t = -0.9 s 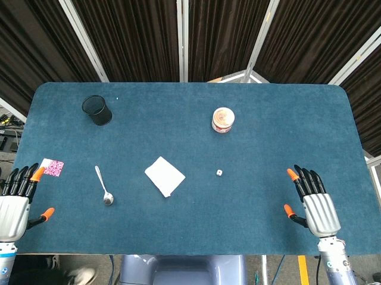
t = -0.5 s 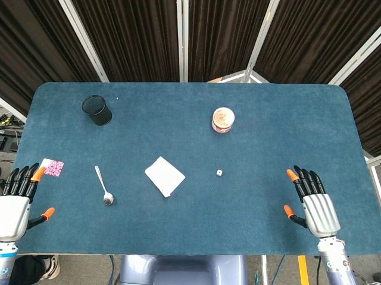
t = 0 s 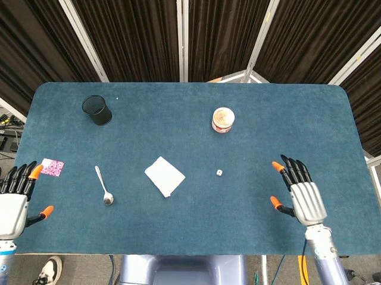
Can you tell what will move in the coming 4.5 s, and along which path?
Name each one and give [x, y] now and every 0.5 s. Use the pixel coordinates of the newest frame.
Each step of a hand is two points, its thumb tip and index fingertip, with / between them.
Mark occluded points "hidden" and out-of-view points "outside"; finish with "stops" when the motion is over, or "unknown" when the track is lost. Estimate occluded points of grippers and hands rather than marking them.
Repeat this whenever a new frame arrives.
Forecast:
small white die: [219, 173] [219, 173] [219, 173] [219, 173] [219, 173] [218, 174] [213, 170] [220, 158] [239, 167] [240, 164]
right robot hand: [271, 197]/[273, 163] [236, 182]/[236, 161] [224, 179]/[225, 161] [221, 181]/[222, 167] [219, 179]/[220, 169] [217, 177]/[218, 171] [212, 173]/[213, 167] [220, 162]/[220, 154] [243, 170]/[243, 147] [284, 190]/[293, 154]

